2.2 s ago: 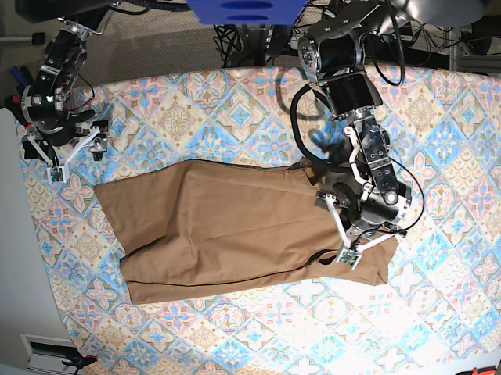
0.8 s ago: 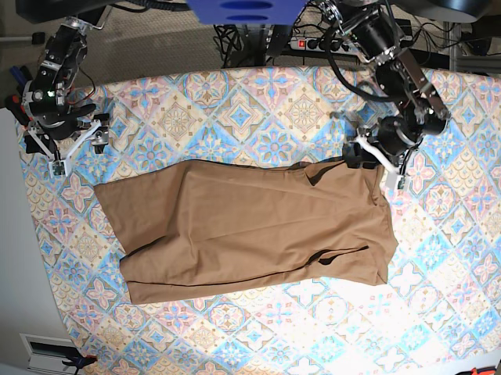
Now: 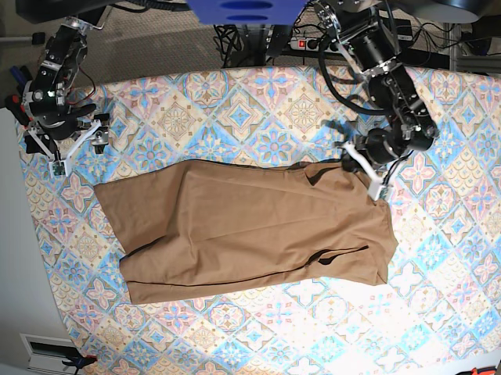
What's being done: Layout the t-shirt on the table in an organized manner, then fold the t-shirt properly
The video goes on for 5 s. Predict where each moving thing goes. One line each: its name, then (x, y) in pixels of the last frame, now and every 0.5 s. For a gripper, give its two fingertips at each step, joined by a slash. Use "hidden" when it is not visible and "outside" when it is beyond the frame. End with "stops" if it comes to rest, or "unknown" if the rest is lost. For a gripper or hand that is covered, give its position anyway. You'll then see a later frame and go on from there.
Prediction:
brown t-shirt: (249, 226) (249, 226) (265, 216) (279, 208) (279, 208) (279, 208) (277, 206) (266, 194) (260, 183) (261, 177) (261, 176)
robot's left gripper: (351, 175)/(350, 175) (361, 194)/(361, 194) (383, 140)/(382, 139) (391, 130)/(391, 130) (391, 130)/(390, 130) (391, 131)/(390, 131) (391, 131)/(390, 131) (389, 127)/(389, 127) (399, 103)/(398, 103) (383, 87)/(383, 87) (370, 72)/(370, 72)
robot's right gripper: (96, 141)/(55, 140) (95, 142)/(54, 142) (100, 174)/(59, 171) (114, 188)/(79, 181) (128, 164)/(96, 157) (137, 166)/(105, 160) (151, 167)/(124, 165) (122, 150)/(122, 150) (98, 139)/(97, 139) stops

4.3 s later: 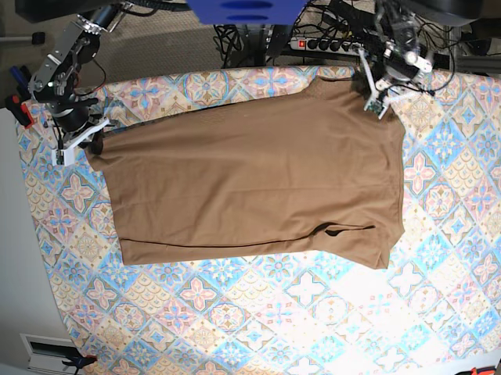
brown t-shirt: (261, 177) (261, 176) (261, 175) (260, 176) (257, 180) (253, 185) (252, 187) (253, 190) stops
robot's left gripper: (382, 91)/(382, 90) (389, 84)/(388, 83) (358, 76)/(357, 76) (356, 101)/(356, 101) (365, 144)/(364, 144) (341, 178)/(340, 178) (331, 178)/(331, 178) (354, 175)/(353, 175) stops
robot's right gripper: (98, 141)/(97, 141) (99, 141)/(98, 141) (98, 141)/(97, 141) (98, 143)/(97, 143) (98, 143)/(97, 143) (97, 143)/(96, 143) (94, 140)/(93, 140) (92, 156)/(91, 156) (102, 156)/(101, 155) (111, 155)/(111, 154) (115, 156)/(108, 154)

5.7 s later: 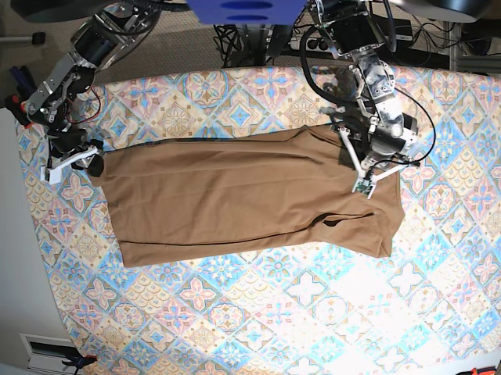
robot's left gripper: (362, 167)/(361, 167) (372, 153)/(371, 152) (369, 154)/(368, 154) (376, 164)/(376, 164) (379, 157)/(378, 157) (393, 178)/(371, 172) (353, 167)/(333, 159) (351, 176)/(330, 168) (384, 189)/(362, 182) (412, 182)/(390, 177) (413, 182)/(391, 177)
robot's right gripper: (101, 162)/(87, 156) (92, 168)/(78, 161) (96, 168)/(81, 162) (103, 171)/(87, 167) (103, 170)/(87, 167) (103, 170)/(87, 167) (103, 170)/(87, 167) (95, 180)/(78, 177) (105, 230)/(87, 230) (133, 247)/(117, 246) (125, 230)/(111, 226)

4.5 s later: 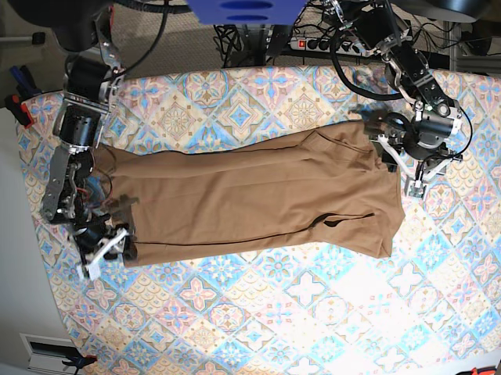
robot's left gripper: (412, 182)/(390, 177) (413, 182)/(391, 177) (414, 181)/(391, 177) (419, 191)/(396, 186) (418, 184)/(396, 179) (416, 176)/(394, 171) (416, 177)/(394, 171) (415, 175)/(394, 170) (414, 171)/(393, 166) (414, 167)/(393, 161) (414, 164)/(393, 159)
robot's right gripper: (133, 247)/(117, 246) (125, 230)/(111, 226) (136, 232)/(122, 229) (149, 231)/(134, 229) (105, 205)/(93, 200) (85, 171)/(71, 168) (67, 147)/(54, 143) (78, 144)/(62, 143) (97, 144)/(80, 142) (104, 154)/(88, 153) (118, 162)/(103, 161)

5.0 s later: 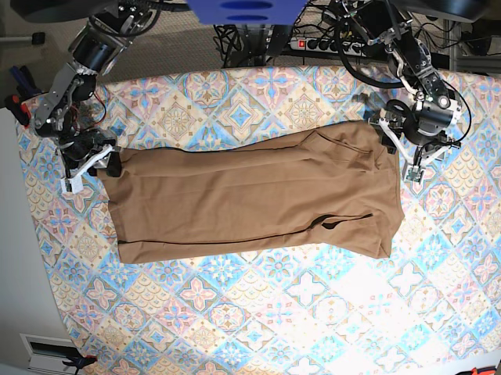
brown t-shirt: (258, 195) (258, 195) (258, 195) (256, 195) (255, 195) (256, 195) (256, 193) (250, 186) (251, 172) (255, 156) (258, 150)
robot's left gripper: (414, 164)/(393, 159) (453, 151)/(432, 151) (416, 141)/(400, 143) (397, 143)/(380, 144) (391, 139)/(375, 139) (374, 141)/(374, 141) (375, 135)/(374, 135) (388, 125)/(387, 125) (409, 114)/(408, 114) (421, 104)/(421, 104) (429, 105)/(428, 105)
robot's right gripper: (118, 162)/(103, 161) (118, 164)/(102, 162) (118, 163)/(102, 161) (117, 163)/(102, 161) (120, 163)/(105, 162) (118, 160)/(111, 159) (118, 144)/(117, 144) (112, 130)/(110, 130) (102, 122)/(100, 122) (97, 104)/(96, 104) (96, 104)/(94, 104)

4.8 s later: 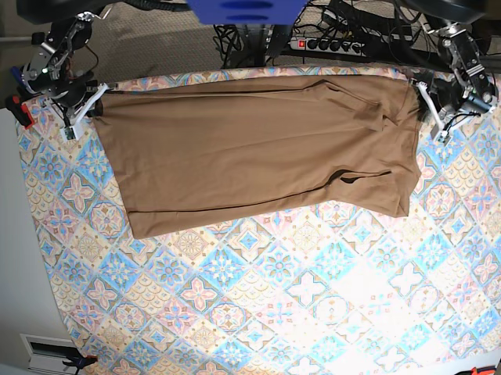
brown t-shirt: (255, 148) (262, 151) (269, 153) (271, 153) (272, 151) (270, 149) (267, 149) stops
robot's left gripper: (429, 106)/(429, 105) (430, 107)/(429, 106) (439, 116)/(438, 116) (435, 102)/(434, 102) (452, 101)/(424, 98) (467, 116)/(431, 118) (464, 131)/(430, 132) (459, 134)/(425, 134) stops
robot's right gripper: (95, 102)/(94, 103) (102, 102)/(100, 102) (109, 115)/(107, 115) (107, 129)/(106, 129) (108, 128)/(106, 128) (107, 128)/(105, 128) (102, 133)/(100, 134) (106, 131)/(101, 131) (109, 129)/(92, 130) (97, 109)/(83, 107) (105, 108)/(90, 106)

